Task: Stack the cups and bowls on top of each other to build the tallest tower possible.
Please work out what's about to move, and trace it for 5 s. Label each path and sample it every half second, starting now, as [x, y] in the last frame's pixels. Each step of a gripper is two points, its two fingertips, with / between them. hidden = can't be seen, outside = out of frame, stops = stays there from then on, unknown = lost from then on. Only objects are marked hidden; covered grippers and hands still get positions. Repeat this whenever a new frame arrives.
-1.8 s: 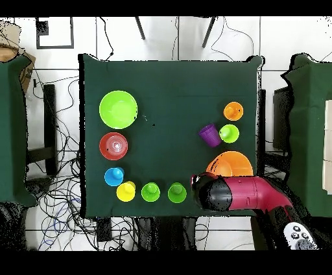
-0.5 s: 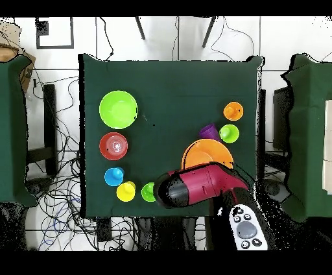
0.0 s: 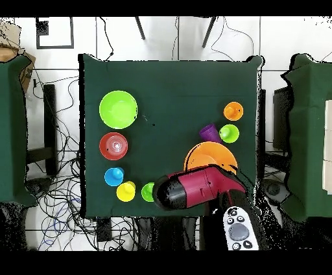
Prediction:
large orange bowl: [211, 168] [213, 170] [208, 169] [203, 166] [200, 162] [195, 155] [188, 153] [181, 152] [178, 152] stops
gripper: [191, 179]/[191, 179] [193, 180]/[193, 180] [186, 177]/[186, 177] [182, 174]/[182, 174] [178, 167]/[178, 167] [174, 162]/[174, 162] [167, 159]/[167, 159] [162, 160]/[162, 160] [160, 161]/[160, 161] [159, 158]/[159, 158] [159, 157]/[159, 157]

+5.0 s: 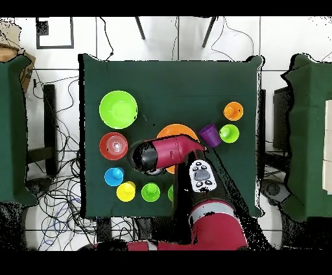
gripper: [160, 157]/[160, 157] [161, 155]/[161, 155] [161, 152]/[161, 152] [159, 152]/[159, 152] [160, 152]/[160, 152] [161, 152]/[161, 152] [162, 151]/[163, 151] [158, 152]/[168, 151] [158, 152]/[168, 151] [158, 146]/[168, 145] [158, 140]/[169, 140]

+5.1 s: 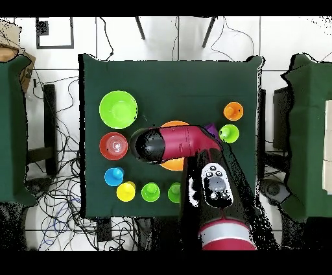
gripper: [158, 141]/[169, 140] [155, 142]/[166, 141] [150, 139]/[161, 138] [147, 139]/[158, 138] [141, 134]/[152, 134] [128, 137]/[140, 136] [120, 143]/[131, 141] [120, 146]/[130, 143] [123, 151]/[134, 148] [122, 155]/[133, 151] [117, 157]/[128, 153]

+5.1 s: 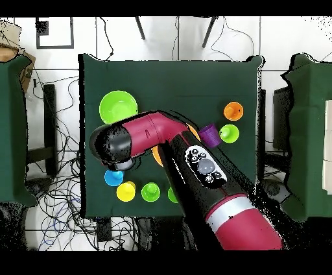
gripper: [117, 157]/[128, 153] [121, 162]/[132, 158] [123, 164]/[134, 160] [124, 168]/[134, 163] [124, 167]/[134, 163] [124, 169]/[133, 164] [124, 171]/[133, 166] [124, 171]/[133, 166] [122, 172]/[131, 167] [122, 177]/[130, 172] [123, 180]/[131, 174]

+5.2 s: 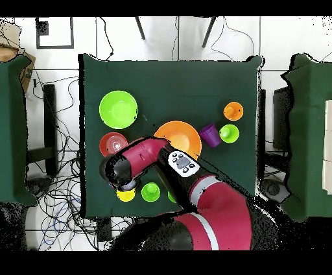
blue cup: [114, 176] hidden hidden hidden hidden hidden [121, 177] [120, 179] [119, 179] [119, 178] [119, 173]
gripper: [123, 180]/[131, 175] [119, 182]/[128, 177] [118, 183]/[126, 177] [121, 181]/[129, 176] [122, 180]/[130, 175] [122, 178]/[130, 173] [126, 176]/[132, 172] [128, 174]/[128, 174] [128, 174]/[128, 174] [128, 174]/[128, 173] [129, 167]/[129, 167]

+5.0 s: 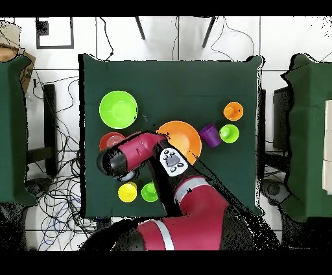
blue cup: [119, 172] hidden hidden hidden hidden [150, 148] [157, 149] [166, 150] [170, 152] [169, 153] [167, 155]
gripper: [129, 165]/[129, 165] [131, 156]/[131, 156] [130, 149]/[130, 149] [140, 145]/[140, 145] [155, 142]/[155, 142] [163, 144]/[163, 144] [169, 146]/[169, 146] [178, 146]/[178, 146] [180, 149]/[180, 149] [177, 149]/[177, 149] [173, 153]/[173, 153]

